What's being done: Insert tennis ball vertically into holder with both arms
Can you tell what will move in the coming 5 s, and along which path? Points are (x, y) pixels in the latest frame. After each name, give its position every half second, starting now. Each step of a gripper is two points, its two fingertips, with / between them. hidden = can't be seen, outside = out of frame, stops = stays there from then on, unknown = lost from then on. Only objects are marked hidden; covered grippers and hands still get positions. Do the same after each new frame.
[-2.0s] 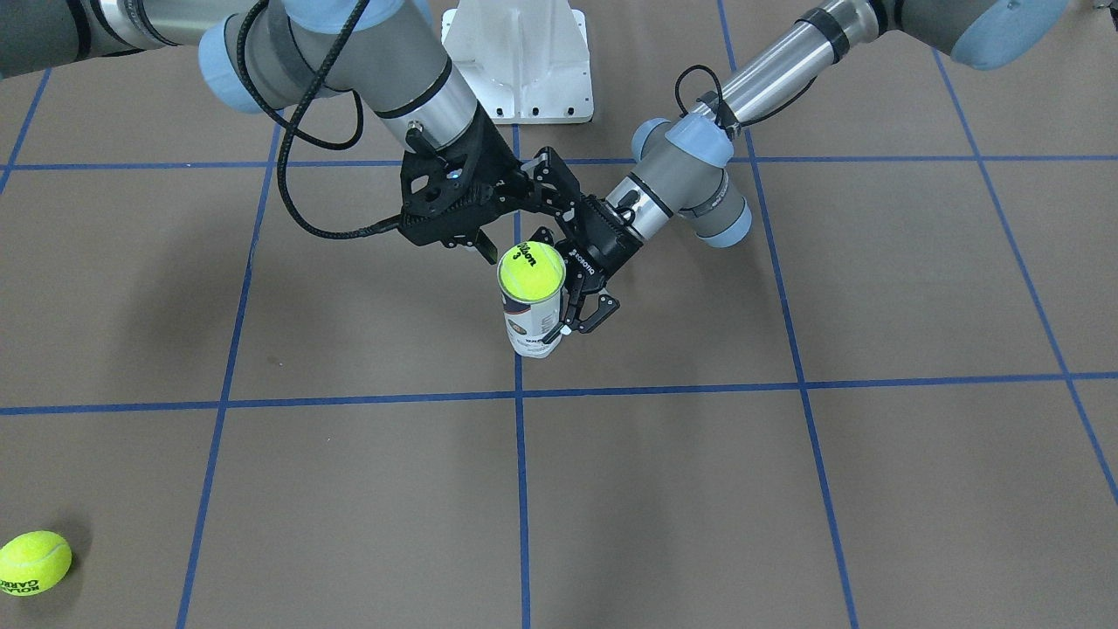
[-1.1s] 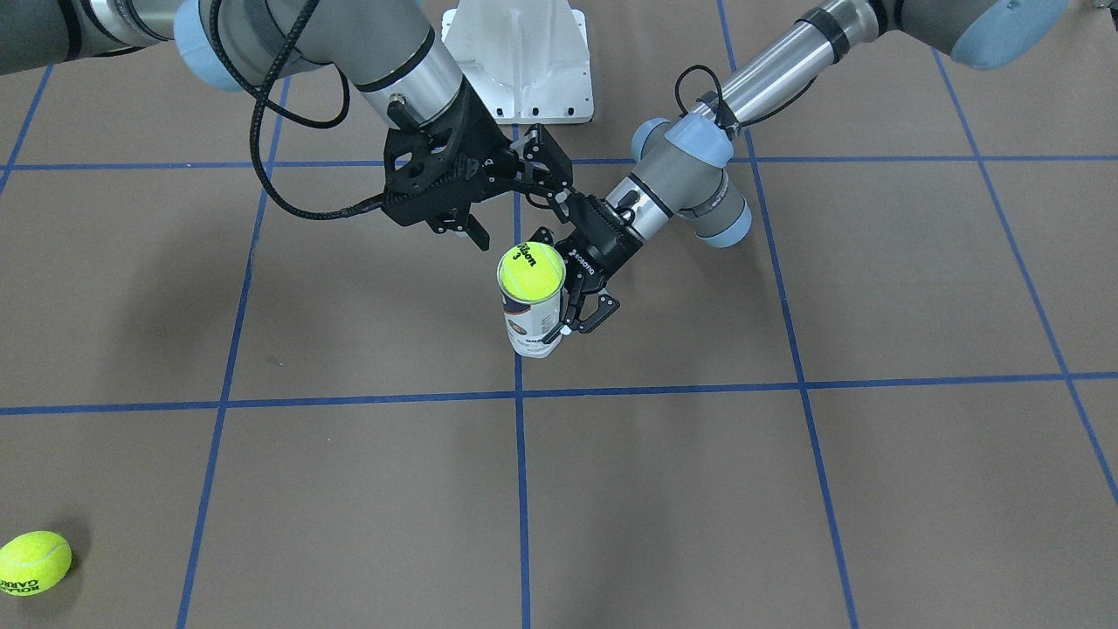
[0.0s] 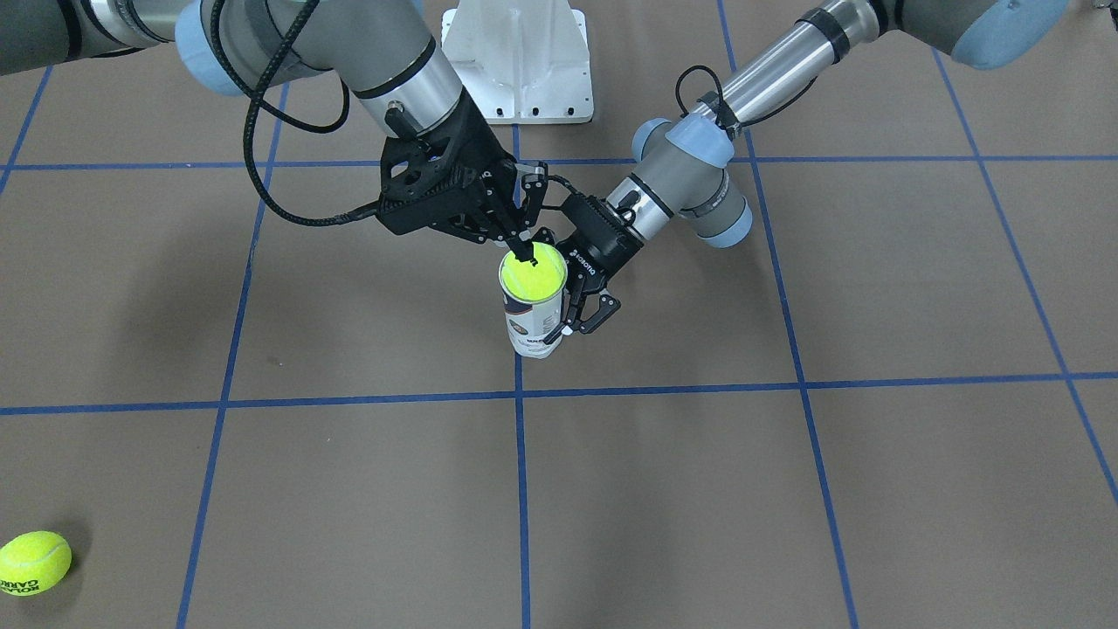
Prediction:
yellow tennis ball: (533, 273) (533, 273) (534, 274) (535, 278) (535, 294) (535, 303) (537, 303) (538, 304) (536, 315) stops
robot's right gripper: (529, 260)/(529, 260) (529, 262)/(529, 262) (532, 261)/(532, 261) (535, 262)/(535, 262) (536, 263)/(536, 263) (537, 264)/(537, 264) (539, 262)/(539, 262) (541, 258)/(541, 258) (548, 250)/(522, 259) (525, 252)/(453, 273) (445, 278)/(368, 294)

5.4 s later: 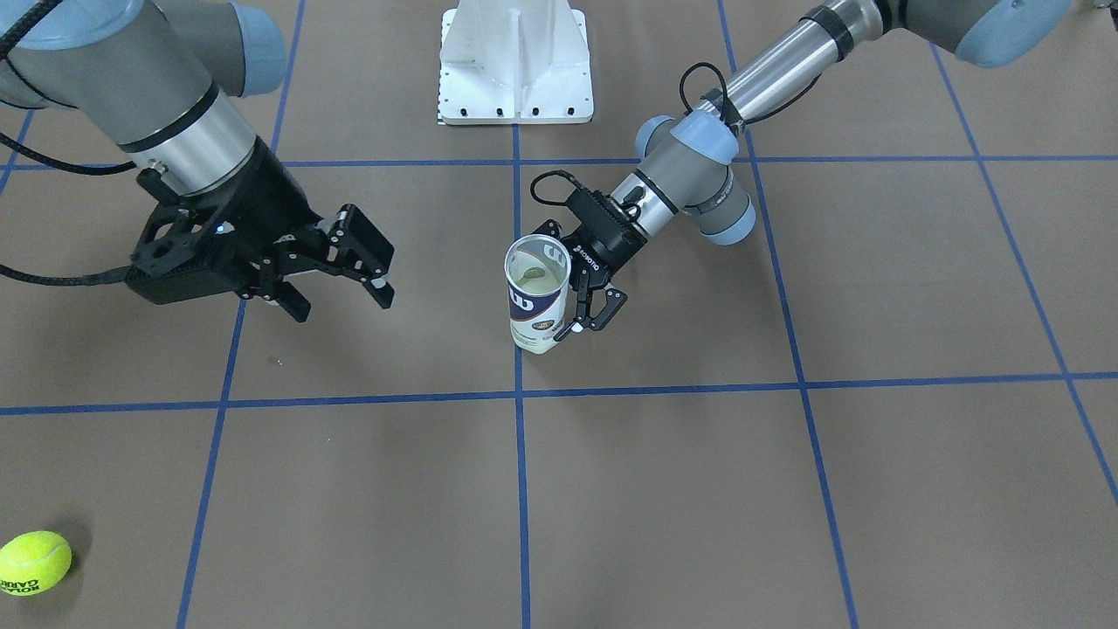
yellow tennis ball: (33, 563) (33, 563) (33, 563) (33, 563) (33, 563) (33, 563) (31, 566) (29, 568) (24, 586) (38, 600) (91, 573)
robot's right gripper: (354, 320)/(276, 331) (108, 414)/(6, 426) (4, 508)/outside (16, 529)/outside (43, 538)/outside (55, 550)/outside (68, 549)/outside (67, 547)/outside (52, 574)/outside (73, 595)/(6, 608) (126, 557)/(58, 568)

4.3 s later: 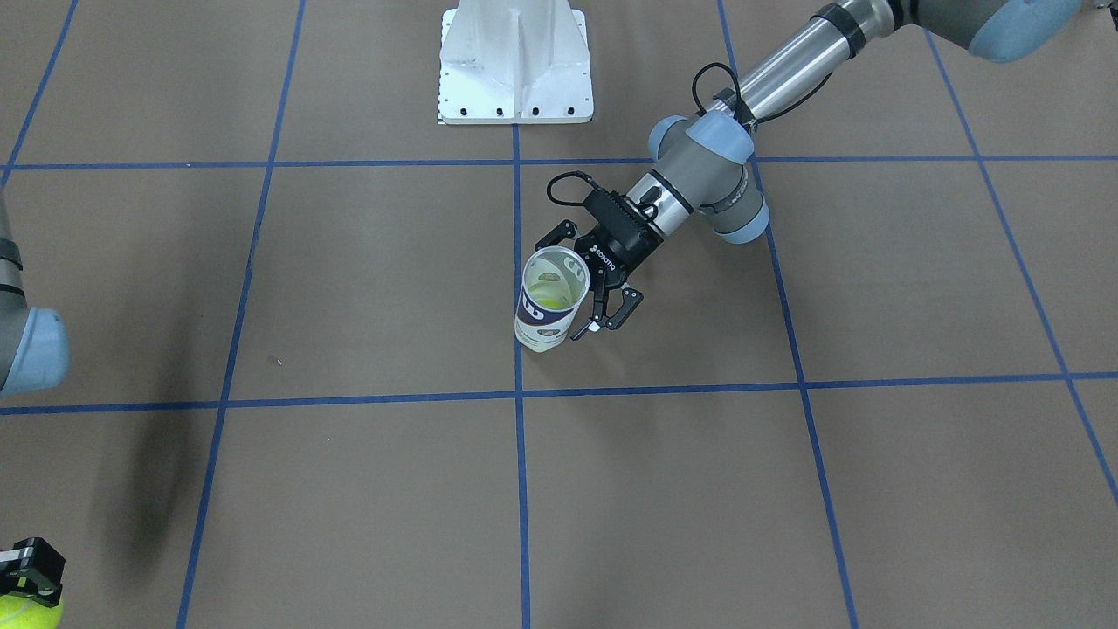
yellow tennis ball: (19, 610) (73, 582) (132, 550) (305, 434) (431, 348) (477, 311) (522, 274) (543, 255) (544, 249) (544, 260) (544, 281)
robot's right gripper: (50, 598)/outside (110, 570)/(43, 581) (203, 515)/(140, 524) (343, 421)/(286, 429) (500, 319)/(443, 328) (572, 269)/(515, 276) (572, 259)/(516, 263) (574, 245)/(519, 249) (575, 240)/(522, 243) (574, 239)/(521, 242) (584, 234)/(507, 238)

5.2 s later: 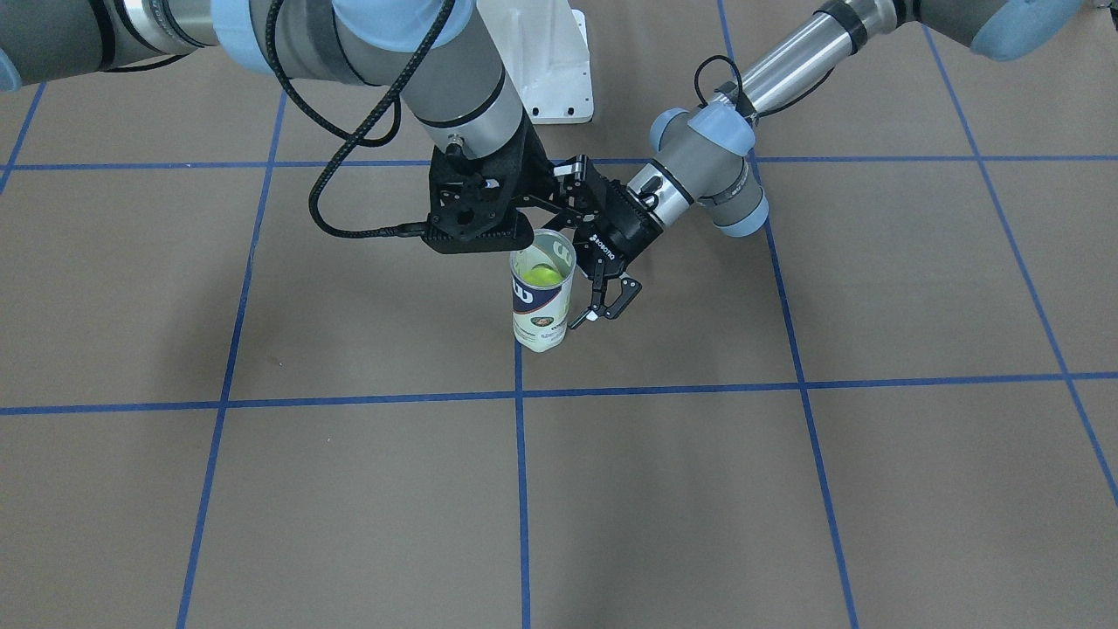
robot's left gripper: (568, 326)/(527, 279) (569, 326)/(528, 279) (593, 312)/(552, 265) (638, 296)/(598, 248) (751, 331)/(697, 287) (968, 359)/(896, 329) outside/(1095, 312) outside outside outside outside
robot's right gripper: (585, 233)/(507, 237) (585, 218)/(507, 223) (575, 214)/(496, 220) (496, 228)/(416, 234) (275, 299)/(195, 300) outside outside outside outside outside outside

